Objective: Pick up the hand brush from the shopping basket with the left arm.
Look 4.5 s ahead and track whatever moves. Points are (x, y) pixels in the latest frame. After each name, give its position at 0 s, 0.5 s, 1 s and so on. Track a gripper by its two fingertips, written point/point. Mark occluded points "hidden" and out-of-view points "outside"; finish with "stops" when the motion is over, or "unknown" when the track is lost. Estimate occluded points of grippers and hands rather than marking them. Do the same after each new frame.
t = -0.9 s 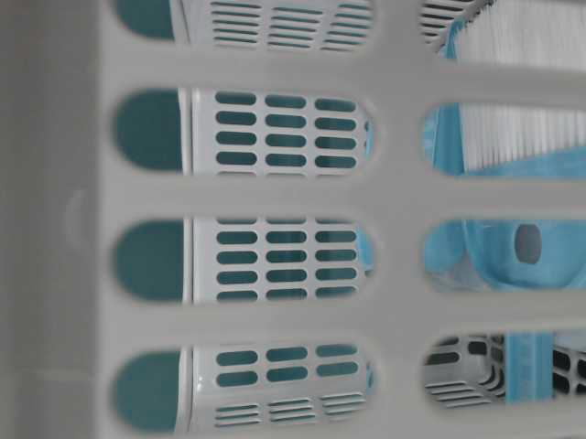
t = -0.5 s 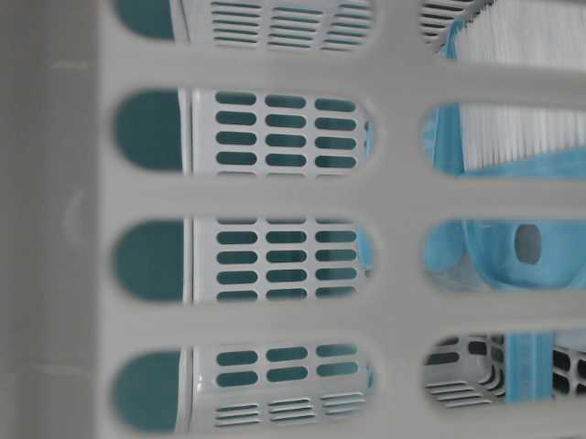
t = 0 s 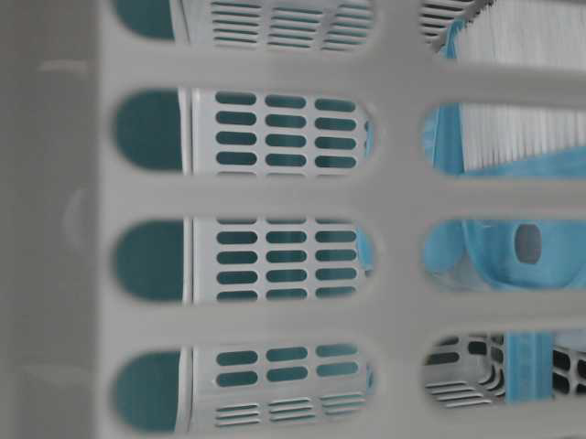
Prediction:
blue hand brush: (529, 201) (529, 201) (529, 201) (529, 201) (530, 201) (532, 201) (460, 202) (279, 205) (172, 207) hidden
black robot gripper: outside (146, 364)/(157, 382) (341, 333)/(364, 393) (488, 326)/(509, 390) (573, 332)/(584, 386) (581, 349)/(584, 386) (529, 360)/(531, 389) (389, 364)/(394, 398) (306, 366)/(314, 402) outside

